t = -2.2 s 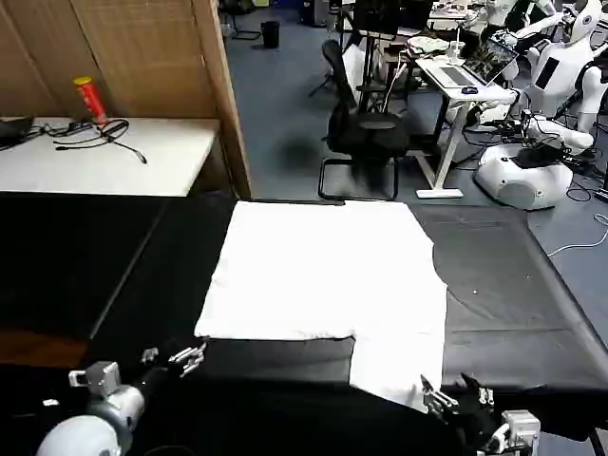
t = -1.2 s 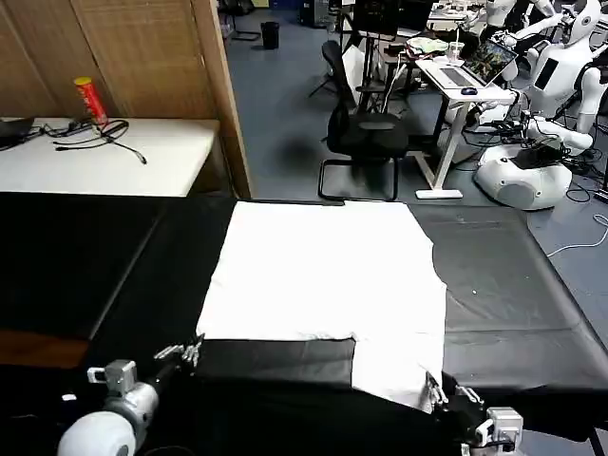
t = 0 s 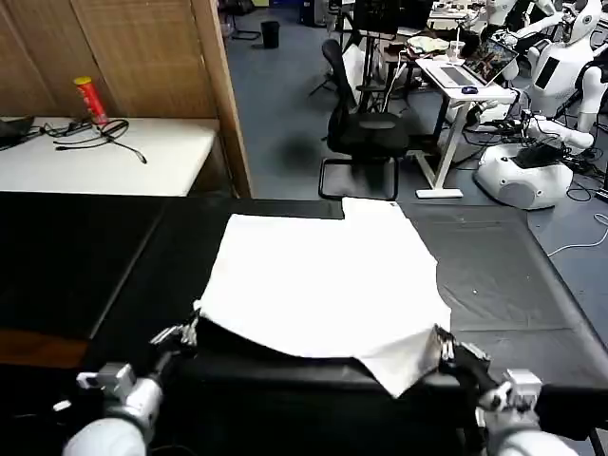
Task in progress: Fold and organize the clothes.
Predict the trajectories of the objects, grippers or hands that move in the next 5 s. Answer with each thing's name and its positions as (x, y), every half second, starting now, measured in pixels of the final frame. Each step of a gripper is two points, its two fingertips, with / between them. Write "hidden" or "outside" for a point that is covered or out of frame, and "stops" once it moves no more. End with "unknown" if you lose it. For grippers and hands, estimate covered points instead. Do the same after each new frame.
white T-shirt: (331, 288) (329, 275) (328, 266) (328, 266) (328, 266) (329, 270) (326, 283) (316, 298) (312, 302) stops
left gripper: (197, 310)/(200, 310) (204, 291)/(208, 292) (205, 276)/(209, 279) (197, 289)/(214, 289) (189, 301)/(218, 299) (193, 311)/(206, 309) (184, 329)/(188, 328) (169, 358)/(174, 357) (163, 322)/(182, 324) (168, 252)/(204, 257) (200, 233)/(223, 237)
right gripper: (435, 326)/(440, 327) (430, 294)/(435, 295) (425, 271)/(428, 272) (423, 291)/(437, 289) (421, 310)/(445, 307) (433, 327)/(445, 325) (439, 343)/(444, 342) (436, 355)/(447, 353) (427, 315)/(451, 311) (413, 251)/(446, 246) (387, 231)/(402, 230)

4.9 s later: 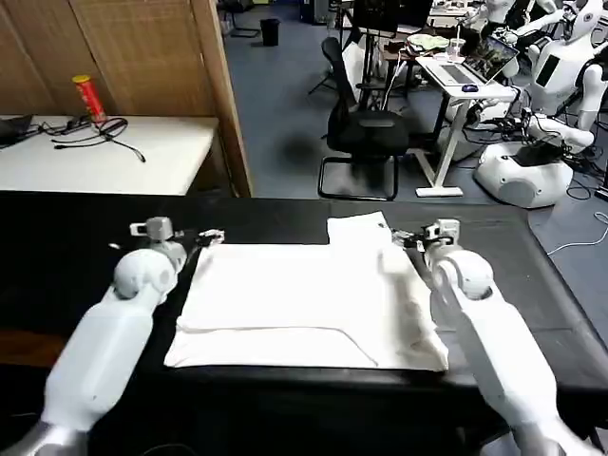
white T-shirt: (312, 302) (312, 302) (312, 302) (312, 302) (312, 300) (309, 299) (309, 311) (310, 315) (310, 319) stops
left gripper: (196, 231)/(224, 235) (212, 243)/(219, 245) (209, 248)/(213, 250) (207, 244)/(210, 247) (205, 238)/(208, 241) (200, 233)/(203, 235) (187, 265)/(190, 268) (187, 284)/(190, 287) (186, 303)/(189, 305) (182, 301)/(195, 303) (174, 284)/(205, 286)
right gripper: (390, 231)/(408, 230) (378, 232)/(385, 230) (377, 237)/(383, 234) (382, 236)/(385, 233) (389, 231)/(391, 228) (403, 235)/(406, 232) (413, 255)/(417, 253) (414, 276)/(418, 275) (414, 298)/(419, 297) (412, 295)/(426, 293) (407, 276)/(438, 272)

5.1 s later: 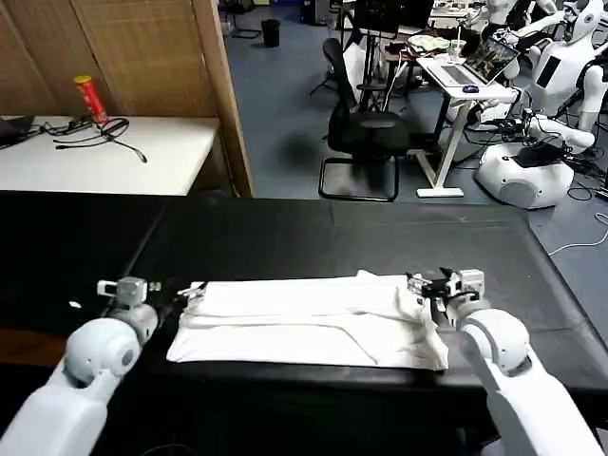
white T-shirt: (311, 321) (311, 321) (312, 315) (313, 309) (313, 309) (313, 309) (309, 309) (277, 305) (247, 300) (268, 302) (279, 302)
left gripper: (173, 280)/(207, 283) (182, 288)/(212, 289) (196, 283)/(199, 284) (195, 266)/(208, 269) (176, 268)/(207, 272) (178, 286)/(208, 288) (188, 296)/(204, 298) (166, 287)/(171, 286) (146, 275)/(152, 273) (220, 280)/(226, 279) (277, 280)/(283, 278)
right gripper: (407, 273)/(441, 268) (402, 278)/(430, 276) (416, 276)/(423, 276) (408, 268)/(425, 267) (402, 265)/(437, 262) (399, 265)/(434, 262) (398, 264)/(432, 260) (397, 262)/(432, 258) (399, 264)/(435, 262) (410, 272)/(446, 271) (413, 276)/(450, 275)

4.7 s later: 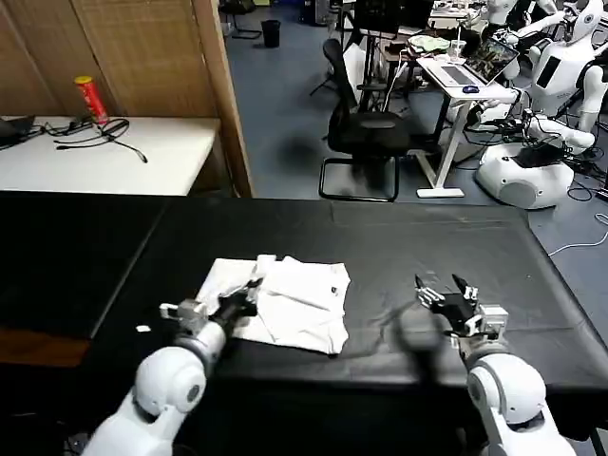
left gripper: (256, 281)/(262, 279) (291, 279)/(297, 277) (305, 282)/(320, 283) (280, 277)/(310, 278) (219, 266)/(253, 270) (203, 277)/(240, 278) (198, 282)/(233, 284) (197, 284)/(233, 287) (202, 284)/(236, 284) (208, 287)/(238, 283) (217, 290)/(233, 287)
right gripper: (416, 276)/(453, 275) (411, 276)/(448, 275) (398, 276)/(433, 272) (362, 276)/(395, 270) (303, 278)/(333, 269) (341, 276)/(374, 265) (315, 311)/(348, 299) (321, 323)/(335, 320) (323, 326)/(338, 323) (333, 308)/(363, 302) (340, 296)/(377, 290)

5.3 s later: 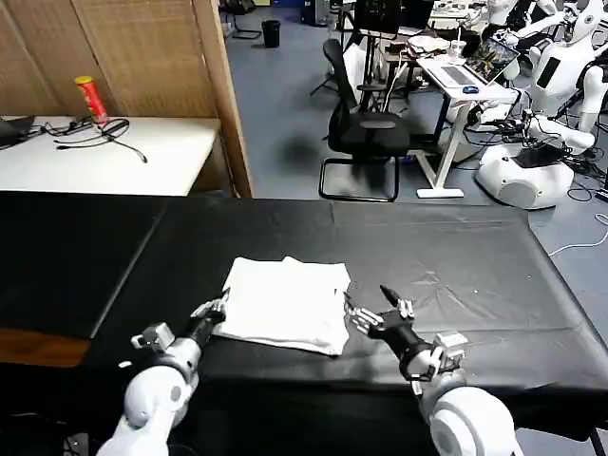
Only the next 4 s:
white T-shirt: (283, 303) (213, 293) (134, 274) (176, 290) (194, 294) (212, 298) (243, 301) (296, 299) (296, 299)
left gripper: (223, 292)/(229, 290) (157, 272)/(163, 269) (109, 240)/(117, 237) (198, 263)/(209, 261) (201, 262)/(221, 270) (204, 261)/(233, 280) (201, 263)/(239, 283) (192, 270)/(235, 279) (195, 284)/(235, 298)
right gripper: (344, 292)/(381, 286) (361, 286)/(397, 281) (358, 288)/(393, 284) (350, 295)/(383, 292) (322, 302)/(345, 301) (294, 308)/(307, 310) (301, 310)/(310, 312) (359, 305)/(374, 303) (384, 292)/(419, 284)

